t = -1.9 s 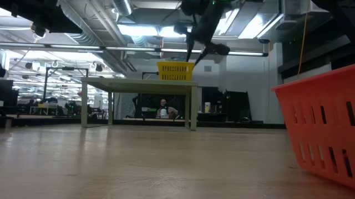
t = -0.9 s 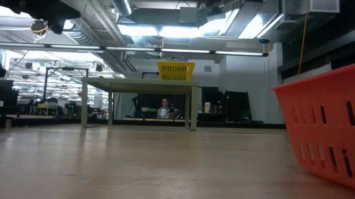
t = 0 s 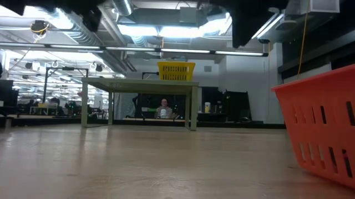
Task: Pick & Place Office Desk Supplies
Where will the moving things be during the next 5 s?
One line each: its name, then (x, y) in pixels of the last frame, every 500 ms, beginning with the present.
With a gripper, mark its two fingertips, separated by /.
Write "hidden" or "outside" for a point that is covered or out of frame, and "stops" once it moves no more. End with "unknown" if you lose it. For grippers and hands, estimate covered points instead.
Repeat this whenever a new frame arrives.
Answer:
orange plastic basket: (325, 125) (325, 125) (325, 125) (325, 125) (325, 125) (277, 124) (229, 122) (176, 120) (162, 120) stops
left gripper: outside (97, 9)/(100, 6) outside outside outside outside outside outside outside (60, 33)/(68, 28) (67, 62)/(74, 57)
right gripper: (235, 48)/(243, 45) (275, 17)/(287, 16) outside outside outside outside (255, 126)/(261, 127) (218, 124)/(222, 125) (194, 96)/(204, 100) outside outside

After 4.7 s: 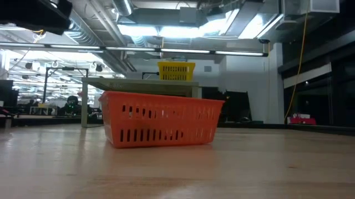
orange plastic basket: (160, 119) (160, 119) (160, 119) (160, 119) (160, 119) (169, 120) (174, 120) (174, 120) (165, 106) (143, 71) (113, 41)
left gripper: (60, 33)/(68, 28) (72, 81)/(78, 77) (117, 71)/(121, 68) (121, 67)/(125, 64) (84, 97)/(89, 95) (103, 86)/(109, 83) (105, 83)/(121, 78) (102, 108)/(128, 100) (107, 117)/(125, 110) (100, 79)/(108, 74) (92, 43)/(96, 39)

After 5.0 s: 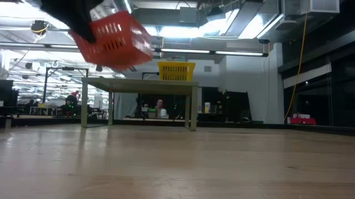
orange plastic basket: (113, 41) (107, 38) (114, 51) (125, 61) (130, 67) (134, 68) (136, 68) (138, 68) (140, 68) (137, 69) (135, 70)
left gripper: (92, 43)/(96, 39) (95, 35)/(98, 33) (103, 48)/(105, 45) (115, 60)/(117, 57) (121, 68)/(123, 66) (126, 69)/(128, 67) (128, 70)/(130, 67) (130, 69)/(132, 67) (133, 69)/(135, 66) (129, 70)/(131, 68) (127, 71)/(129, 69)

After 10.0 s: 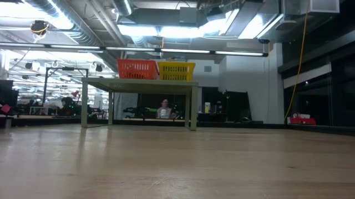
blue plastic basket: hidden hidden hidden hidden hidden hidden hidden (36, 15) (62, 18) (71, 20) (70, 20)
left gripper: outside outside outside outside outside outside outside outside (30, 15)/(34, 11) (50, 20)/(53, 16) (53, 20)/(56, 17)

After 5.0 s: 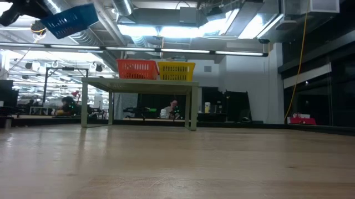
blue plastic basket: (70, 20) (72, 12) (75, 21) (74, 21) (74, 21) (75, 19) (76, 17) (77, 17) (77, 25) (79, 30) (83, 21)
left gripper: (53, 20)/(56, 17) (53, 14)/(56, 11) (55, 24)/(58, 20) (54, 24)/(57, 20) (55, 24)/(57, 20) (56, 22)/(59, 18) (57, 20)/(60, 16) (59, 20)/(62, 17) (60, 29)/(62, 25) (61, 35)/(64, 31) (65, 25)/(68, 21)

